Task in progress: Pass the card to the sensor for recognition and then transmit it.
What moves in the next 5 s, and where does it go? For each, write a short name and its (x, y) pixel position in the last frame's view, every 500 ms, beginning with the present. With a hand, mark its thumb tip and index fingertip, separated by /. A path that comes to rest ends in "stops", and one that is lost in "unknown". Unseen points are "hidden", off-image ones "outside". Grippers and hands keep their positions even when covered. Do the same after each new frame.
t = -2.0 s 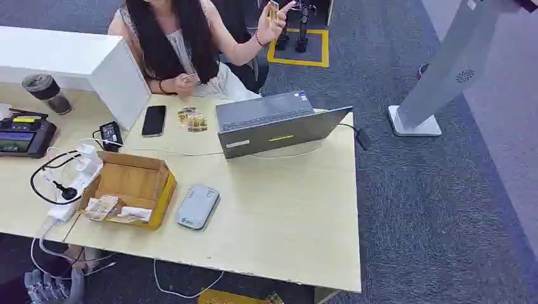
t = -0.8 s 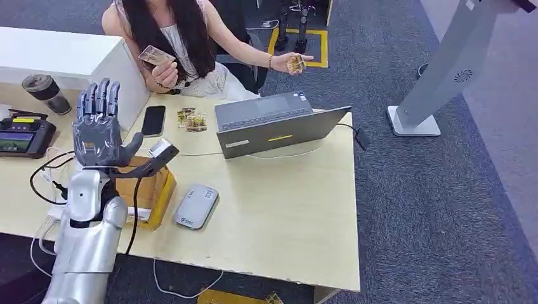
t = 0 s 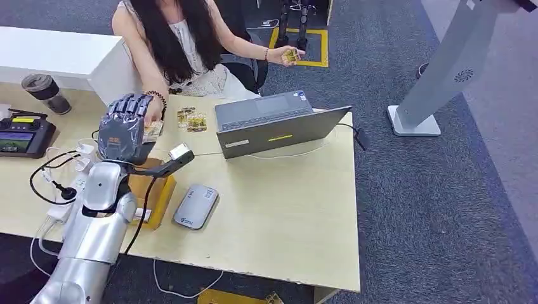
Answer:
pale printed card: (150, 131) (148, 131) hidden hidden hidden hidden hidden hidden (167, 103) (188, 94) (187, 126)
stack of yellow cards: (291, 55) (288, 55) (253, 66) (221, 82) (220, 88) (221, 91) (224, 92) (225, 92) (223, 91) (220, 86) (215, 77)
robot hand: (152, 141)/(149, 97) (153, 134)/(153, 113) (173, 149)/(176, 137) (195, 175)/(198, 165) (197, 179)/(199, 168) (195, 167)/(197, 156) (173, 122)/(176, 110) (162, 111)/(163, 99) (163, 124)/(161, 80) (176, 160)/(176, 110) (179, 208)/(182, 160)
human hand on the left: (148, 124)/(156, 127) (147, 121)/(159, 128) (178, 88)/(182, 97) (213, 81)/(217, 87) (213, 90)/(217, 95) (210, 92)/(215, 96) (211, 75)/(216, 79) (172, 104)/(175, 113) (170, 101)/(180, 104) (188, 70)/(192, 76) (207, 73)/(212, 81)
human hand on the right: (294, 50)/(305, 53) (291, 50)/(303, 54) (256, 58)/(260, 66) (223, 75)/(222, 86) (222, 84)/(223, 95) (221, 86)/(225, 97) (225, 87)/(229, 98) (225, 86)/(230, 98) (223, 86)/(228, 97) (220, 81)/(221, 92) (216, 73)/(212, 84)

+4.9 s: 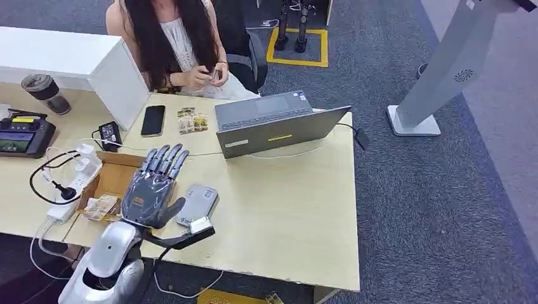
stack of yellow cards: (215, 76) (215, 81) (217, 86) (219, 91) (219, 93) (220, 93) (220, 93) (217, 94) stops
robot hand: (183, 199)/(187, 151) (169, 233)/(171, 186) (158, 228)/(157, 181) (147, 223)/(143, 177) (141, 225)/(137, 179) (134, 228)/(129, 180) (132, 228)/(127, 185) (129, 221)/(129, 198) (128, 217)/(131, 207) (129, 218)/(132, 209) (130, 203)/(133, 193)
human hand on the left: (207, 70)/(212, 78) (209, 82)/(212, 87) outside outside outside outside outside outside outside outside outside
human hand on the right: (216, 71)/(213, 83) (216, 76)/(211, 86) (219, 81)/(217, 91) (221, 86)/(223, 96) (220, 88)/(224, 97) (220, 88)/(224, 97) (222, 88)/(226, 97) (217, 89)/(221, 98) stops

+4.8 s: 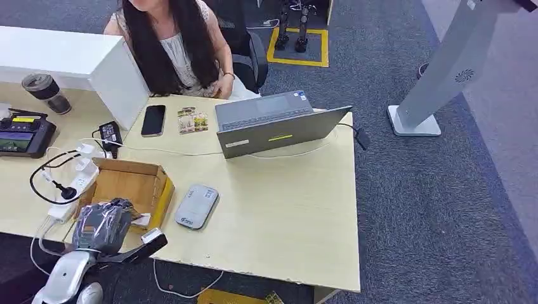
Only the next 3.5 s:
yellow printed card: hidden hidden hidden (135, 103) (148, 97) (174, 99) (188, 108) (187, 116)
robot hand: (129, 218)/(132, 208) (131, 181)/(133, 170) (134, 144)/(135, 132) (136, 107)/(136, 94) (148, 119)/(142, 84) (154, 142)/(134, 92) outside outside
human hand on the left: outside outside outside (153, 75)/(150, 107) (146, 92)/(151, 104) (170, 95)/(176, 96) (196, 93)/(202, 96) (216, 86)/(220, 96)

